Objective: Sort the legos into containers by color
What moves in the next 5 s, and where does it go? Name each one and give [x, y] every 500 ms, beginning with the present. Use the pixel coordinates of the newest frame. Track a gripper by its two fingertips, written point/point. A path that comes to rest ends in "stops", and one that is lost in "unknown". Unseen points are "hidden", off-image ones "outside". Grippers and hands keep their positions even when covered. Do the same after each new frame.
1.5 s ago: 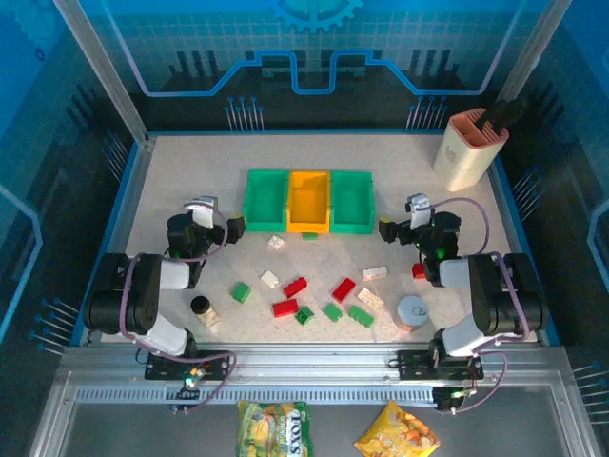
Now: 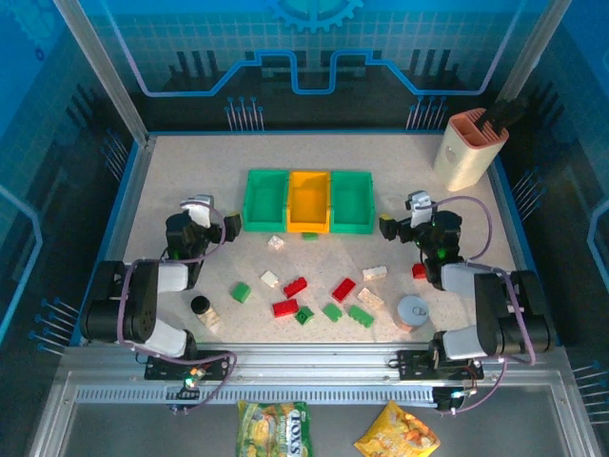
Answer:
robot's left gripper: [206, 209]/[235, 213] [193, 205]/[224, 201] [202, 215]/[232, 207] [206, 222]/[236, 219] [206, 223]/[236, 222] stops
robot's right gripper: [384, 214]/[413, 203] [391, 212]/[422, 207] [401, 223]/[432, 235] [412, 237]/[431, 264] [416, 254]/[425, 280] [417, 265]/[423, 284] [418, 268]/[423, 281] [410, 246]/[417, 258] [412, 252]/[427, 274] [417, 264]/[427, 280] [419, 267]/[424, 275]

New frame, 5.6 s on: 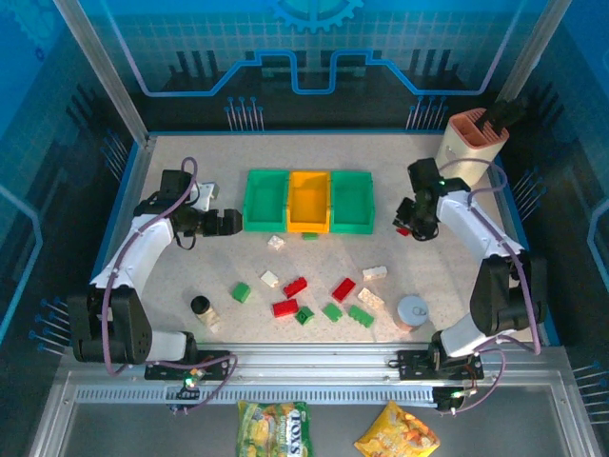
small red lego brick: [404, 228] [364, 204] [349, 203] [350, 205] [351, 208] [351, 208] hidden hidden [351, 207] stops
robot's right gripper: [401, 227]/[409, 232] [352, 202]/[361, 202] [346, 205]/[354, 204] [346, 206]/[356, 206] [346, 206]/[360, 206] [345, 202]/[361, 201] [328, 221]/[347, 216] [318, 242]/[339, 237] [307, 242]/[329, 239] [302, 241]/[324, 239] [304, 237]/[323, 236]

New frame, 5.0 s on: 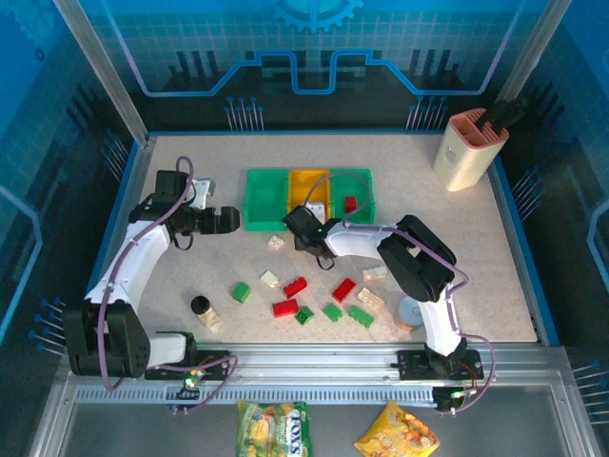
robot's left gripper: [206, 221]/[236, 220] [206, 221]/[236, 221] [206, 221]/[236, 221] [206, 221]/[236, 221] [206, 221]/[236, 220] [206, 221]/[236, 220] [206, 222]/[236, 220] [206, 223]/[235, 218] [239, 230]/[261, 228] [265, 240]/[282, 244] [267, 238]/[283, 243]
robot's right gripper: [304, 237]/[323, 236] [307, 237]/[321, 236] [306, 247]/[320, 245] [299, 229]/[313, 227] [303, 209]/[317, 207] [303, 202]/[317, 201] [302, 201]/[317, 201] [308, 194]/[324, 194] [330, 199]/[348, 200] [350, 203]/[367, 205] [354, 203]/[372, 205]

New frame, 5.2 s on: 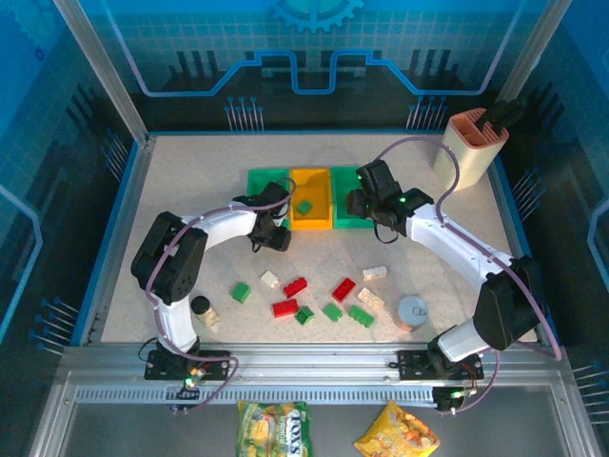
robot's left gripper: [268, 240]/[282, 244] [271, 240]/[281, 244] [270, 235]/[281, 238] [264, 220]/[274, 221] [261, 204]/[271, 204] [264, 200]/[275, 200] [264, 201]/[276, 201] [262, 197]/[274, 197] [254, 210]/[268, 209] [250, 217]/[265, 216] [250, 219]/[265, 218]
robot's right gripper: [355, 202]/[372, 205] [356, 203]/[373, 205] [356, 203]/[373, 205] [356, 203]/[373, 205] [361, 202]/[378, 204] [365, 204]/[382, 206] [366, 204]/[384, 206] [365, 206]/[383, 207] [359, 233]/[378, 232] [363, 265]/[387, 262] [364, 275]/[388, 272]

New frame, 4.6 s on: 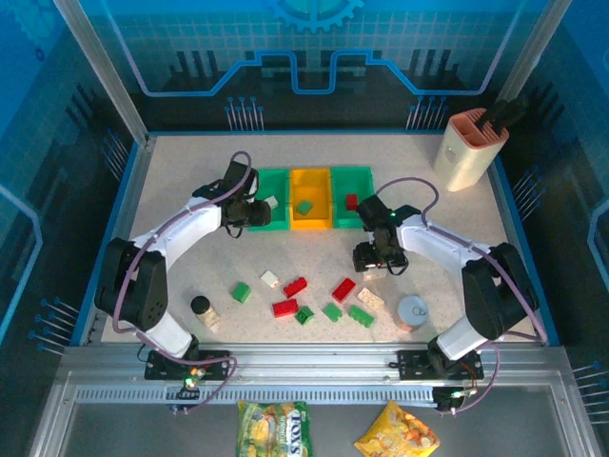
long white lego brick: [375, 273] [375, 273] [374, 273] [351, 263] [328, 252] hidden hidden hidden hidden [262, 203] [262, 203]
robot's left gripper: [250, 218]/[265, 217] [250, 219]/[265, 217] [250, 218]/[265, 217] [234, 219]/[249, 216] [211, 223]/[228, 221] [196, 223]/[214, 223] stops
robot's right gripper: [363, 267]/[387, 264] [364, 275]/[387, 272] [366, 276]/[387, 272] [352, 262]/[372, 257] [316, 258]/[328, 242] [297, 239]/[299, 220] [276, 211]/[278, 191] [265, 207]/[267, 189] [260, 209]/[262, 188] [262, 211]/[263, 188] [269, 208]/[272, 185]

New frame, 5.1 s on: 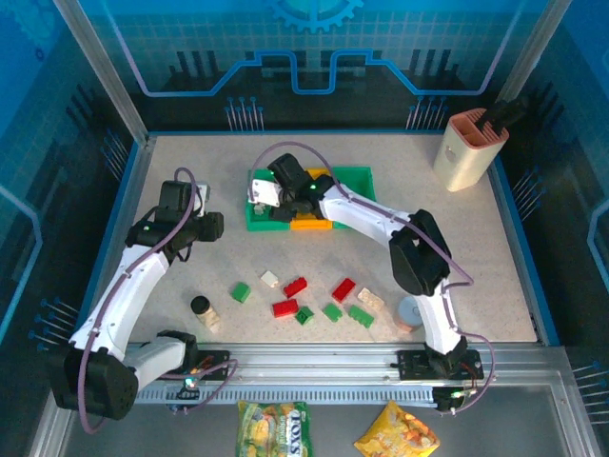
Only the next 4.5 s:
long red lego brick: [295, 287] [295, 287] [295, 287] [295, 288] [295, 289] [297, 287] [308, 271] [331, 239] [348, 216] [349, 199]
robot's right gripper: [273, 212]/[277, 189] [289, 249]/[287, 227] [303, 281]/[296, 262] [303, 295]/[296, 280] [302, 294]/[298, 284] [303, 290]/[300, 282] [311, 275]/[311, 267] [330, 244]/[335, 239] [352, 217]/[358, 215] [346, 199]/[352, 199]

